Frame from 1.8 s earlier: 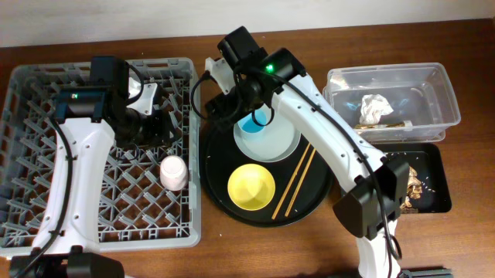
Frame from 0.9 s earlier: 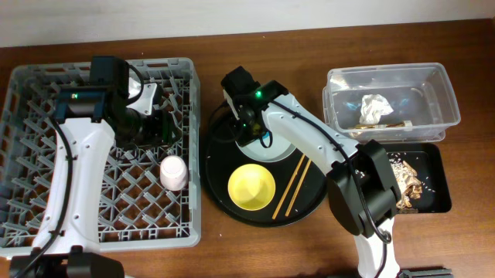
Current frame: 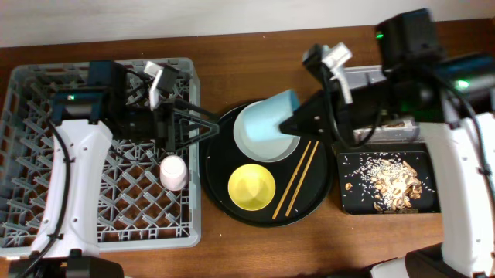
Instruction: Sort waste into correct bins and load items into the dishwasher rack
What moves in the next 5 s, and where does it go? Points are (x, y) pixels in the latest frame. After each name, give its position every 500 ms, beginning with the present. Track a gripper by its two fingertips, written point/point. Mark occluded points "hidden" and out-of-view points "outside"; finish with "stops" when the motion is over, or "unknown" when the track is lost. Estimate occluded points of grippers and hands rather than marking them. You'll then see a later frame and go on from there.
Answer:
light blue cup: (270, 116) (238, 124) (234, 123) (227, 120) (183, 109) (155, 118) (166, 124) (172, 129) (176, 135) (176, 135) hidden
robot's left gripper: (216, 117)/(218, 127) (237, 120)/(234, 140) (245, 127)/(243, 146) (244, 128)/(243, 145) (167, 128)/(184, 126) (144, 136)/(169, 131) (151, 140)/(174, 136) (145, 142)/(182, 134) (96, 106)/(142, 94) (66, 130)/(119, 114) (195, 154)/(230, 158)
robot's right gripper: (280, 129)/(280, 129) (252, 133)/(252, 133) (250, 134)/(250, 134) (253, 144)/(249, 126) (278, 124)/(288, 106) (274, 151)/(294, 133) (275, 152)/(296, 134) (276, 153)/(296, 135) (277, 144)/(302, 140) (297, 153)/(322, 158) (366, 125)/(406, 142)

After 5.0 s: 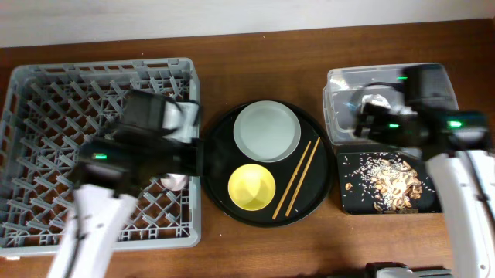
wooden chopstick: (292, 180) (292, 180) (292, 180) (292, 180) (293, 179) (269, 148) (187, 131) (149, 144) (152, 151) stops
robot's left gripper: (195, 154)/(230, 158) (280, 174)/(310, 189) (292, 168)/(302, 173) (289, 175)/(295, 178) (292, 181)/(292, 182) (298, 161)/(298, 161) (162, 133)/(162, 133) (127, 140)/(138, 141) (141, 127)/(180, 126) (266, 148)/(272, 151) (306, 165)/(314, 170)
robot's right gripper: (366, 125)/(406, 142) (428, 137)/(463, 168) stops

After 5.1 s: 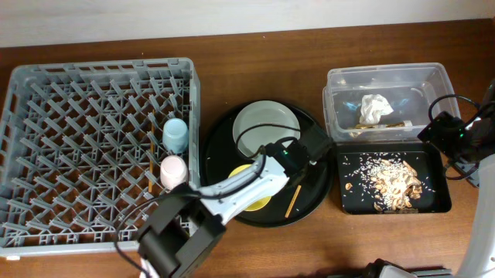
wooden chopstick: (303, 178) (304, 178) (287, 170) (219, 138) (137, 151) (146, 160) stops
robot's left gripper: (303, 169)/(311, 174) (300, 175)/(307, 179) (298, 178)/(298, 178) (195, 135)/(195, 135) (131, 147)/(131, 147) (125, 146)/(138, 147) (168, 135)/(185, 136) (259, 171)/(274, 180) (268, 189)/(281, 198) (268, 199)/(277, 205) (268, 200)/(268, 200)

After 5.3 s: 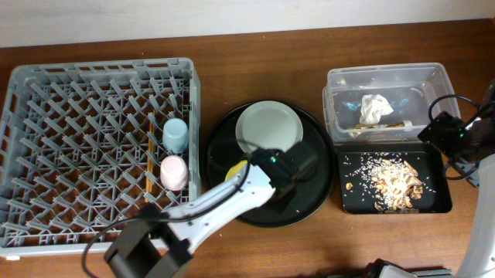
yellow bowl: (248, 183) (205, 65) (185, 73) (169, 76) (175, 76) (172, 82) (171, 85) (171, 86) (160, 93) (155, 94) (154, 94)
robot's left gripper: (268, 195)/(268, 195) (215, 68)/(215, 68) (181, 68)/(181, 68) (162, 67)/(162, 67) (171, 66)/(171, 66) (158, 74)/(157, 70) (132, 80)/(124, 60) (210, 65)/(210, 65) (176, 85)/(176, 85) (136, 74)/(136, 74) (148, 79)/(148, 79)

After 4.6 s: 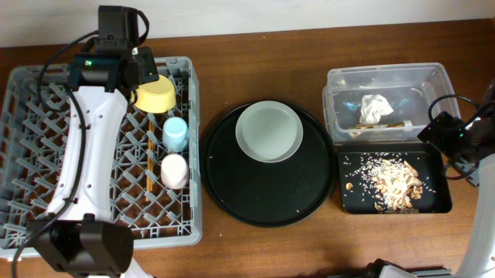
pale grey plate: (269, 131) (269, 131) (269, 131) (269, 131) (269, 131) (269, 131) (269, 131) (269, 131) (270, 139) (270, 150) (269, 151)
robot's left gripper: (133, 69)/(133, 69) (151, 89)/(151, 89) (159, 91)/(159, 91) (188, 94)/(199, 92) (190, 114)/(192, 114) (191, 115)/(192, 115) (188, 122)/(199, 121) (230, 105)/(243, 106) (276, 156)/(276, 156) (259, 178)/(259, 178) (276, 156)/(290, 163)

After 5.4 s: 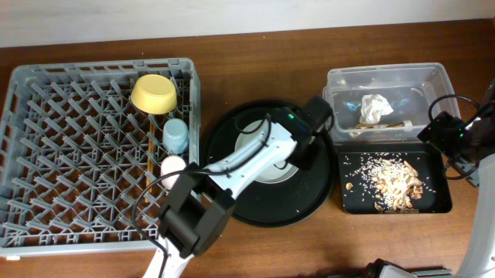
pale grey plate: (268, 151) (268, 151) (268, 152) (256, 117) (166, 90) (144, 121) (134, 128) (137, 137) (141, 142) stops
robot's left gripper: (294, 156)/(306, 162) (300, 152)/(310, 159) (293, 162)/(300, 167) (297, 147)/(297, 147) (156, 111)/(156, 111) (141, 112)/(141, 112) (133, 116)/(133, 116) (135, 121)/(135, 120) (125, 123)/(137, 112) (45, 113)/(76, 84) (32, 122)/(62, 88)

